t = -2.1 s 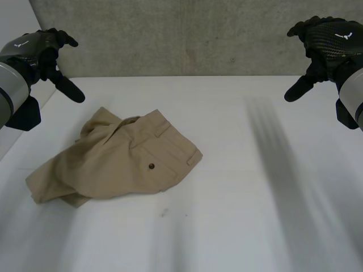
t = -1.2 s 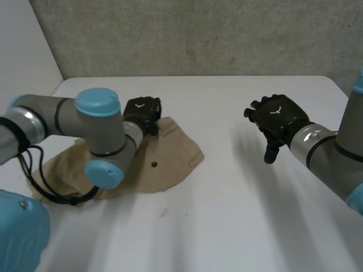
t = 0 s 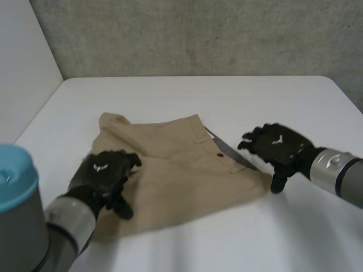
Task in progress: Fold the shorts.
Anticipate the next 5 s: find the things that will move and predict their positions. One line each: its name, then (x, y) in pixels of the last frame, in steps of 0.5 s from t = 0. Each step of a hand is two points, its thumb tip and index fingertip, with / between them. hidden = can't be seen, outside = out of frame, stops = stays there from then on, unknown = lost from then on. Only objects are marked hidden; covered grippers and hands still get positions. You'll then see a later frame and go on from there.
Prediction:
khaki shorts: (162, 176) (160, 174) (178, 165) (180, 164) (180, 163) (180, 163) (180, 163) (175, 127) (172, 76) (181, 72) (188, 157)
left black-gloved robot hand: (128, 216)/(140, 163) (117, 226)/(123, 207) (121, 165)/(126, 149) (123, 194)/(133, 158) (121, 206)/(129, 178) (119, 198)/(125, 175) (117, 191)/(121, 171) (107, 123)/(111, 108) (93, 50)/(99, 38) (94, 93)/(101, 79) (112, 212)/(126, 185)
right black-gloved robot hand: (276, 190)/(239, 147) (258, 186)/(237, 164) (262, 171)/(251, 152) (250, 160)/(243, 143) (248, 161)/(242, 143) (248, 164)/(241, 145) (250, 167)/(240, 146) (249, 114)/(237, 91) (248, 59)/(236, 32) (250, 101)/(237, 73) (262, 195)/(240, 169)

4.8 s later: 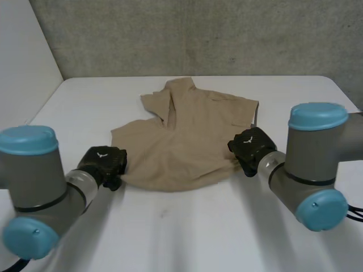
khaki shorts: (187, 140) (190, 182) (188, 189) (185, 187) (184, 183) (185, 178) (185, 178) (185, 178) (185, 178) (185, 178) (188, 170)
left black-gloved robot hand: (115, 186)/(123, 171) (108, 250)/(132, 205) (139, 180)/(159, 143) (139, 141)/(154, 117) (120, 159)/(135, 134) (126, 192)/(137, 155) (142, 249)/(152, 216) (149, 262)/(158, 231) (154, 263)/(161, 234) (159, 265)/(164, 238) (131, 200)/(135, 181)
right black-gloved robot hand: (249, 174)/(231, 149) (283, 225)/(253, 199) (284, 226)/(254, 199) (281, 219)/(253, 192) (277, 208)/(252, 182) (263, 178)/(252, 158) (262, 177)/(250, 158) (260, 176)/(250, 157) (259, 175)/(250, 156) (258, 173)/(250, 155) (260, 171)/(249, 151)

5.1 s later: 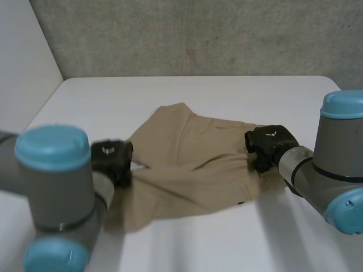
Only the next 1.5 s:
khaki shorts: (188, 168) (196, 137) (198, 138) (199, 140)
left black-gloved robot hand: (125, 184)/(129, 165) (153, 102)/(166, 75) (138, 123)/(147, 87) (124, 143)/(128, 99)
right black-gloved robot hand: (260, 171)/(249, 150) (265, 121)/(259, 95) (265, 144)/(258, 113) (265, 167)/(258, 130)

